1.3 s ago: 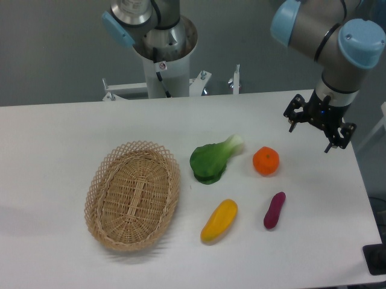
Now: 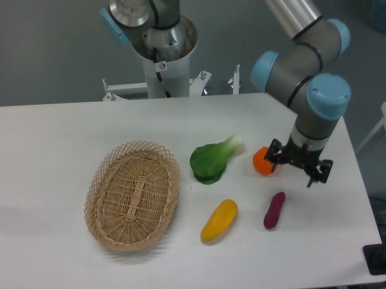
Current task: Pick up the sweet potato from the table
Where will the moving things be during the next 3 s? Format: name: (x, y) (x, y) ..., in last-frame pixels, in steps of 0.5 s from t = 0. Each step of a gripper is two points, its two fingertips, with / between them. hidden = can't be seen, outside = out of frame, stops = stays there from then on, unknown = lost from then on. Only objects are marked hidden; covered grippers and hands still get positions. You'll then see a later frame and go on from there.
purple sweet potato: (274, 210) (274, 210) (274, 210) (274, 210) (279, 210) (283, 202) (263, 183)
gripper: (309, 184)/(276, 170) (294, 204)/(263, 192) (292, 213)/(261, 201) (284, 211)/(267, 205) (284, 210)/(274, 206) (293, 202)/(282, 198) (272, 181)/(260, 176)

